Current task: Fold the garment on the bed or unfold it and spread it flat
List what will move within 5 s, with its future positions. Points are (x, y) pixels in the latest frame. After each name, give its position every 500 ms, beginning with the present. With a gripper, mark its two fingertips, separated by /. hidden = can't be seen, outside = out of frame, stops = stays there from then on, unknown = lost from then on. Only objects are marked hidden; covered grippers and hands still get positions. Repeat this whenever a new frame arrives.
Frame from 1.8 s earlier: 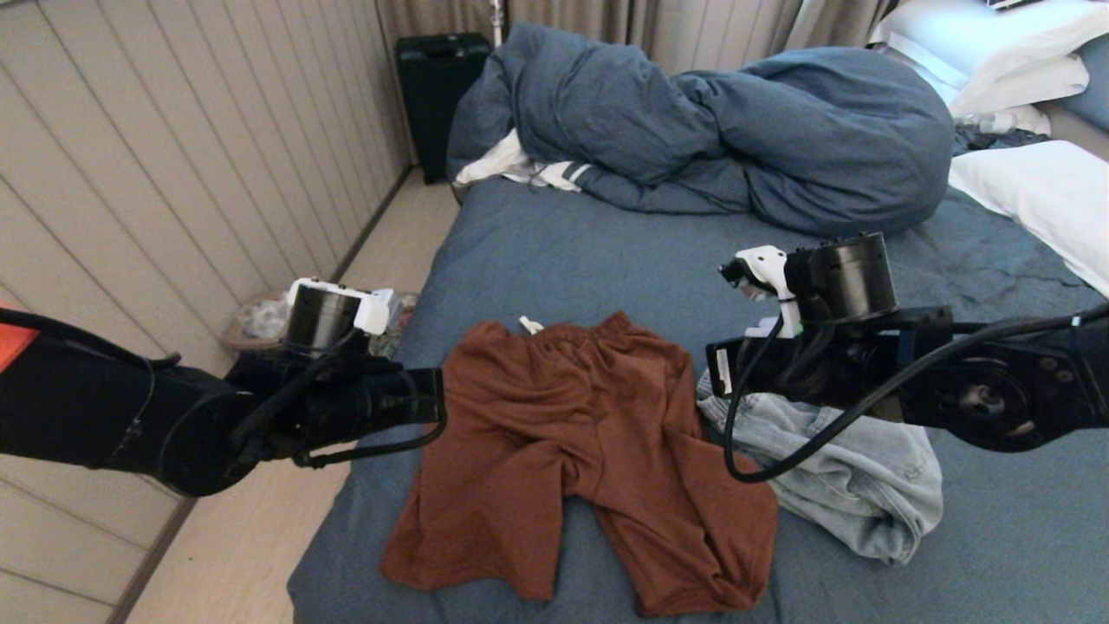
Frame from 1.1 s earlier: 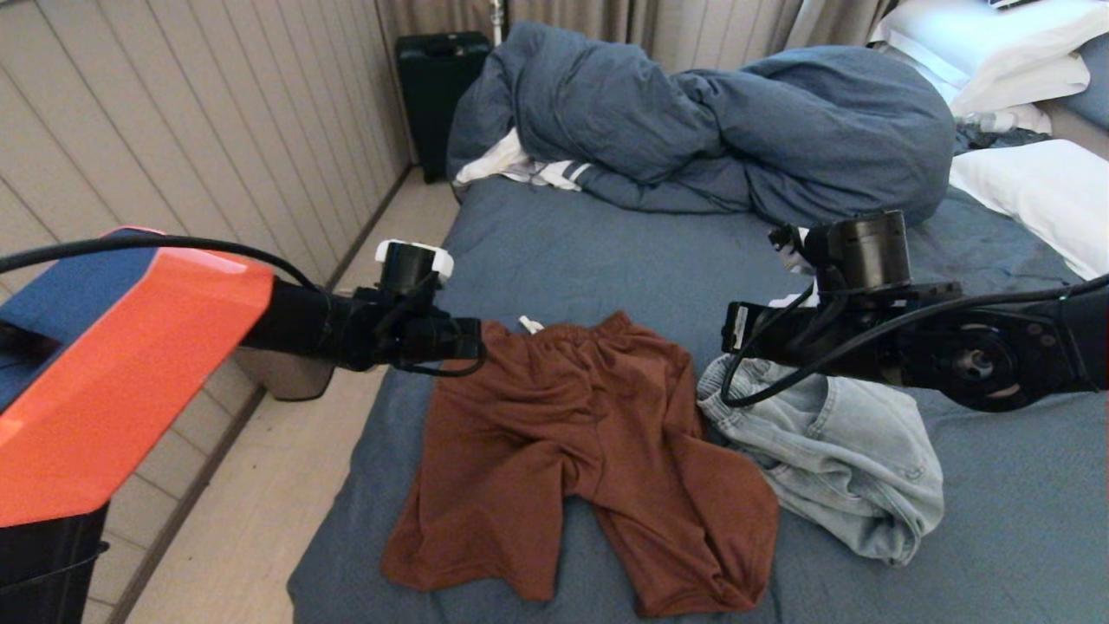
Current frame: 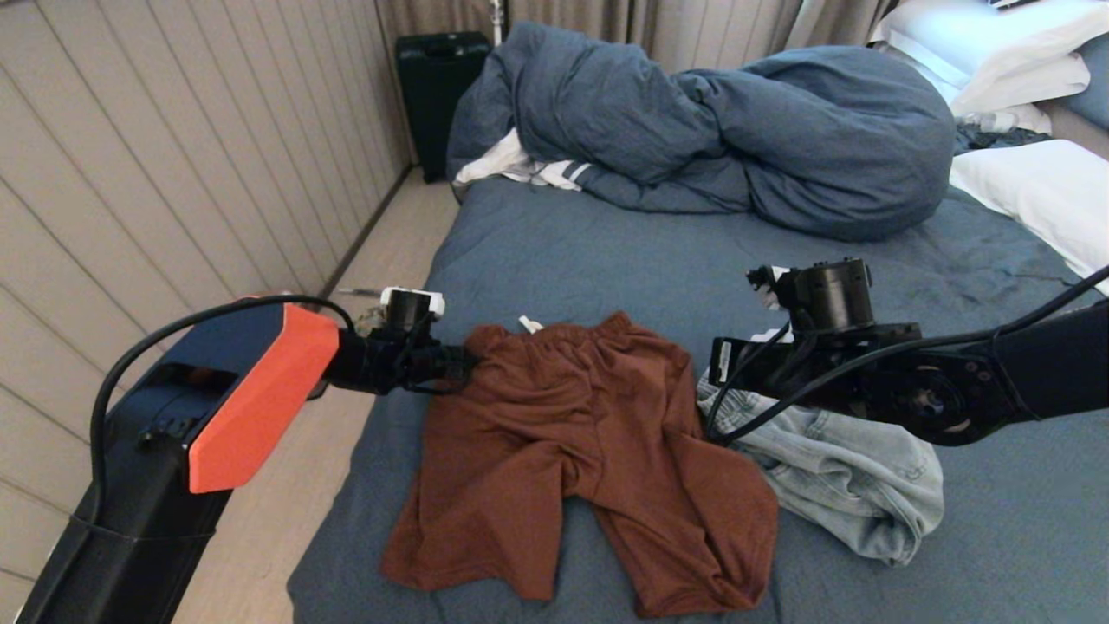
brown shorts: (584, 461) (584, 461) (582, 460) (574, 457) (554, 450) (550, 448) (543, 445) stops
robot's left gripper: (427, 357)/(476, 359) (432, 370)/(481, 373) (441, 353)/(448, 354) (420, 339)/(420, 339) (390, 332)/(391, 332) (384, 333)/(385, 333) (374, 328)/(375, 328) (370, 330)/(373, 330) (352, 341)/(390, 339) (342, 375)/(377, 372) (351, 390)/(353, 390)
robot's right gripper: (711, 360)/(713, 360) (711, 361)/(713, 361) (710, 363)/(712, 364) (710, 365)/(712, 365) (709, 366)/(712, 366) (710, 365)/(712, 365) (709, 366)/(712, 366) (709, 365)/(711, 366) (709, 366)/(711, 366) (712, 364)/(715, 364) (744, 341)/(746, 341)

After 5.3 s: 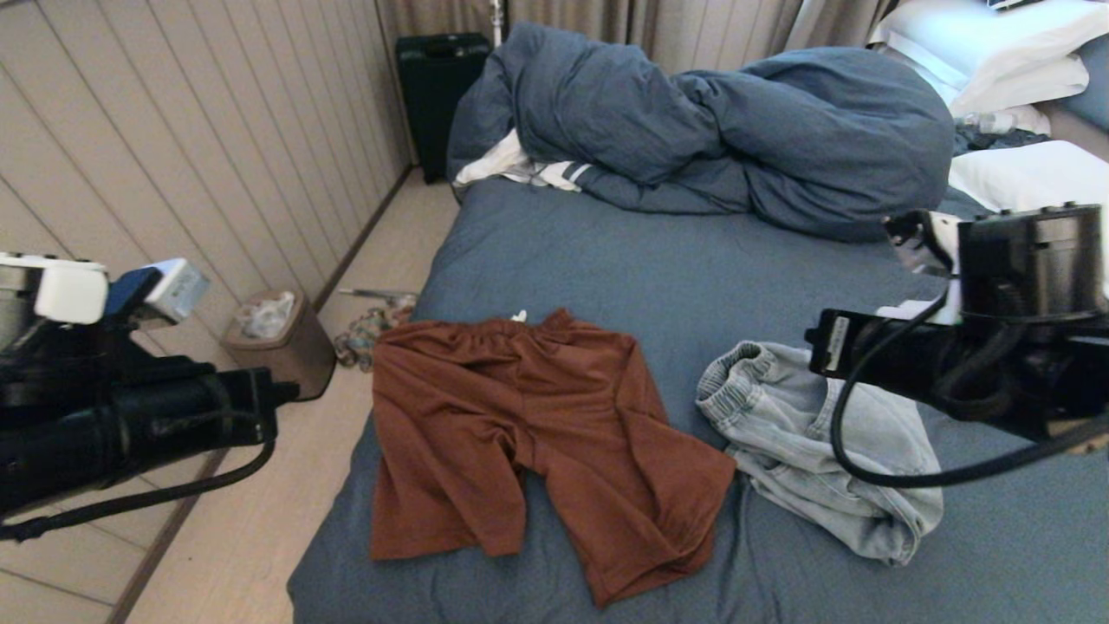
robot's left gripper: (290, 386)/(292, 386) (68, 518)/(70, 518) outside outside outside stops
robot's right gripper: (806, 332)/(809, 332) outside outside outside outside stops

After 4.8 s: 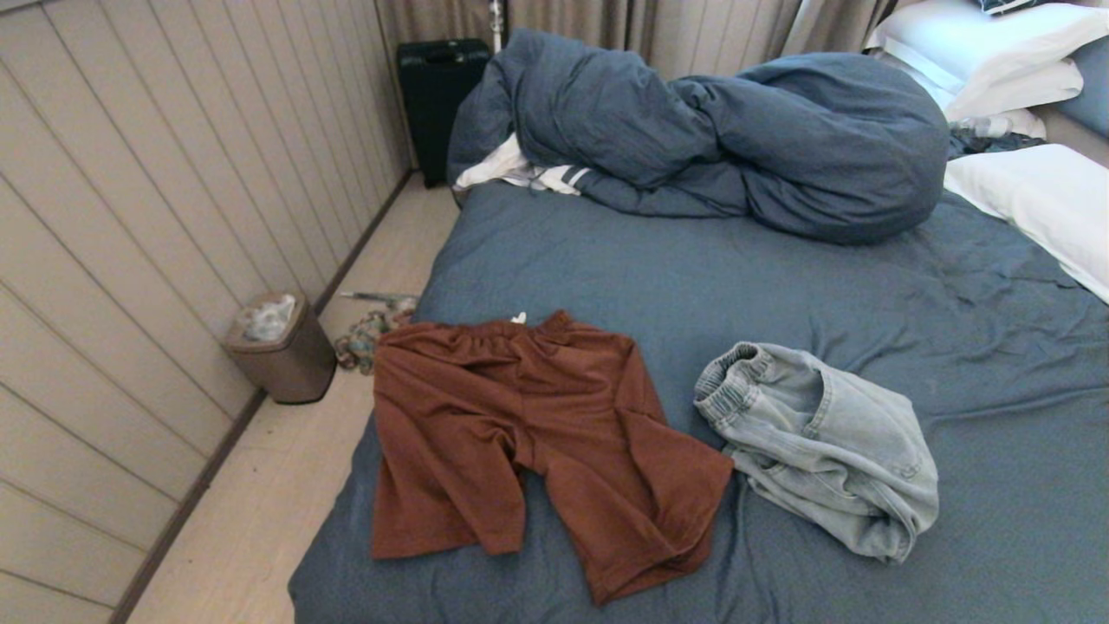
brown shorts: (541, 444) (526, 444) (486, 444) (475, 444) stops
light blue denim shorts: (825, 445) (809, 445) (770, 445) (759, 445) (759, 445) (759, 445) (759, 445) (759, 445) (759, 445) (758, 436) (755, 406)
robot's left gripper: outside outside outside outside outside (1, 529)/(3, 529) (367, 374)/(369, 374) (455, 392)/(457, 392) (461, 415)/(462, 415) (463, 425)/(464, 425) (465, 431)/(466, 431)
robot's right gripper: outside outside outside outside outside outside (900, 305)/(903, 306) (743, 351)/(746, 351) (673, 362)/(713, 357) (678, 355)/(717, 351) (701, 337)/(705, 337)

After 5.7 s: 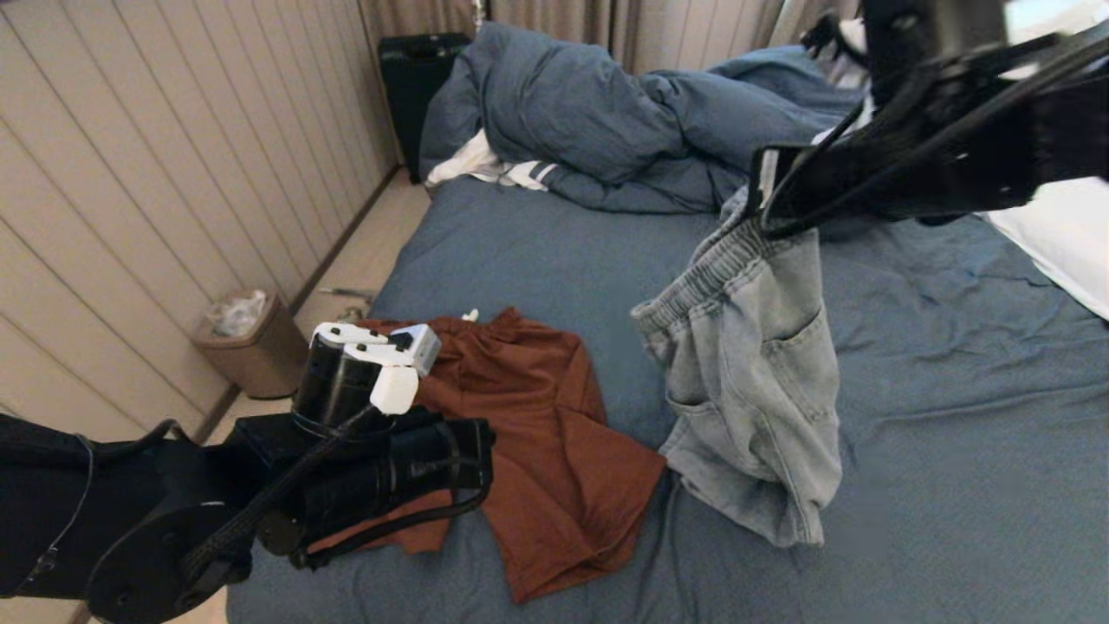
light blue denim shorts: (750, 367) (859, 276) (849, 290) (832, 300) (814, 303) (815, 295) (821, 284) (822, 282) (832, 277) stops
robot's left gripper: (489, 433)/(491, 433) (508, 430)/(510, 430) (586, 386)/(587, 386) (642, 378)/(644, 378) (606, 392)/(635, 398) (597, 377)/(675, 396) (599, 353)/(682, 370) (604, 344)/(689, 360) (628, 342)/(691, 354) (655, 332)/(657, 333) (625, 268)/(627, 268)
robot's right gripper: (760, 190)/(765, 190) (1031, 2)/(1037, 4) outside (909, 34)/(915, 35) (889, 51)/(895, 53) (894, 38)/(900, 40) (906, 28)/(912, 29) (910, 21)/(916, 23) (931, 10)/(936, 13) (944, 7)/(949, 10) (991, 1)/(997, 4)

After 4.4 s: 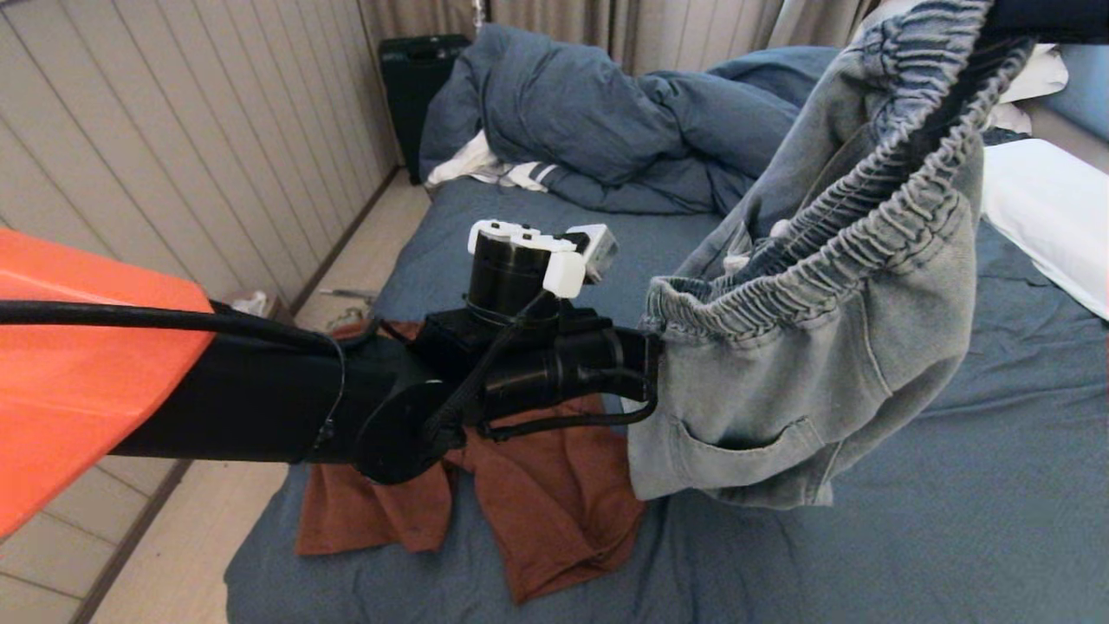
light blue denim shorts: (834, 276) (835, 276) (829, 258) (786, 245) (729, 250) (679, 285) (910, 441) (926, 425) (907, 382) (885, 343) (851, 324)
robot's left gripper: (656, 340)/(659, 341) (634, 282)/(636, 282) (580, 207)/(583, 206) (534, 130)/(537, 129) (421, 50)/(423, 48) outside outside (337, 39)/(338, 36) (352, 76)/(353, 74) (461, 240)/(463, 240) (648, 336)/(650, 336)
robot's right gripper: (937, 7)/(942, 10) (979, 5)/(985, 7) outside outside outside outside outside outside outside (1007, 13)/(1013, 15) outside

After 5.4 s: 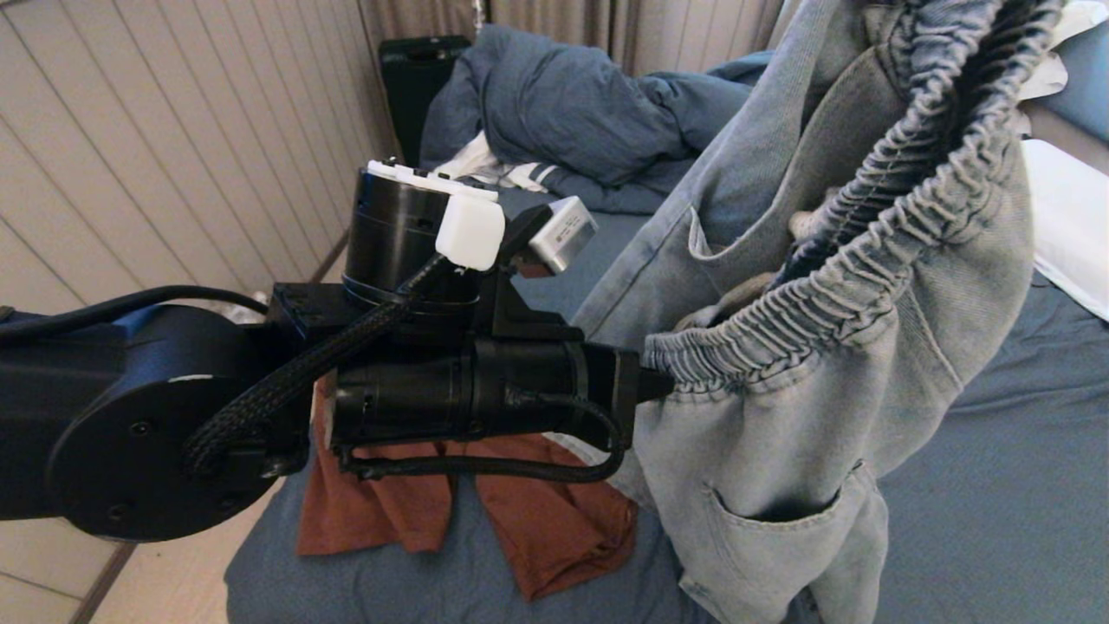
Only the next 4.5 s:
light blue denim shorts: (823, 309) (833, 304) (842, 300) (846, 301) (849, 301) (853, 294) (828, 289) (779, 285) (731, 281) (708, 270)
robot's left gripper: (657, 374)/(673, 378) (636, 373)/(713, 393) (653, 358)/(749, 382) (654, 367)/(755, 393) (681, 364)/(732, 376) (711, 365)/(715, 366) (675, 348)/(680, 349) (558, 310)/(563, 310) (482, 241)/(486, 240) (462, 163)/(467, 162)
robot's right gripper: outside outside outside outside outside outside outside outside (1105, 6)/outside (1107, 46)/outside

